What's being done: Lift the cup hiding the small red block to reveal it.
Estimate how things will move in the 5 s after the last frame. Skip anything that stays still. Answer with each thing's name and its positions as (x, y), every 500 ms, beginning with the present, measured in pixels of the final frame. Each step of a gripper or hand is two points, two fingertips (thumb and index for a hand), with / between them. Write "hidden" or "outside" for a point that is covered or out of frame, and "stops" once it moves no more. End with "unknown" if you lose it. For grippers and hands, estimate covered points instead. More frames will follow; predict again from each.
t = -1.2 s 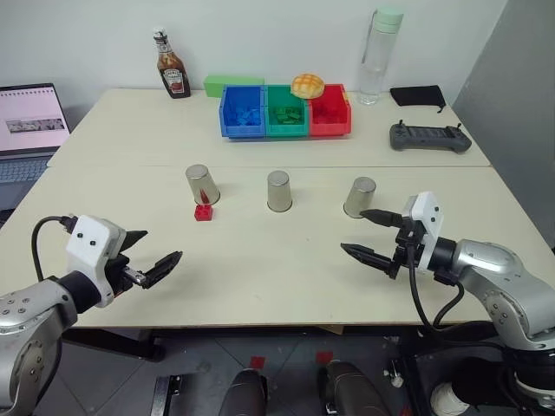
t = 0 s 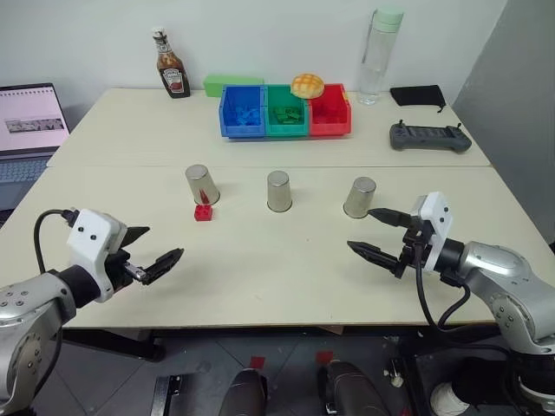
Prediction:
steel cup: (202, 185) (202, 185) (202, 185) (200, 191) (254, 197) (290, 198) (290, 199) (290, 199) (290, 199) (290, 199) (290, 194)
steel cup: (278, 191) (278, 191) (278, 191) (278, 191) (231, 194) (194, 194) stops
left gripper: (184, 249)/(150, 228) (185, 253)/(152, 232) (187, 255)/(154, 234) (190, 256)/(157, 235) (191, 257)/(159, 235) (196, 255)/(164, 233) (219, 243)/(190, 221) (253, 225)/(227, 203) (288, 209)/(266, 188) (302, 203)/(282, 185) (304, 195)/(283, 178)
right gripper: (347, 242)/(367, 211) (346, 242)/(366, 211) (345, 243)/(365, 211) (345, 242)/(365, 211) (345, 241)/(366, 211) (336, 240)/(357, 211) (330, 238)/(351, 209) (331, 235)/(352, 206) (330, 242)/(350, 210) (331, 251)/(350, 218) (331, 252)/(350, 219)
hand on the left: outside outside (206, 192)/(174, 177) (206, 193)/(171, 181) (265, 198)/(234, 192) (366, 146)/(344, 132) outside outside outside outside outside
hand on the right: outside outside outside (269, 180)/(251, 184) (223, 184)/(206, 188) (317, 87)/(298, 101) outside outside outside outside outside

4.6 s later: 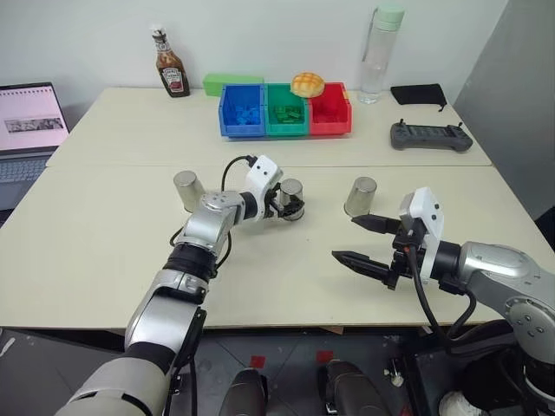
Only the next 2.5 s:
steel cup: (290, 199) (290, 192) (267, 192) (245, 192) (232, 192) (232, 192)
left gripper: (304, 203)/(284, 185) (304, 193)/(283, 177) (283, 194)/(259, 177) (261, 194)/(236, 177) (248, 186)/(219, 173) (227, 209)/(202, 184)
right gripper: (331, 252)/(350, 219) (330, 251)/(350, 218) (327, 247)/(347, 214) (324, 243)/(344, 210) (324, 239)/(344, 206) (337, 234)/(358, 201)

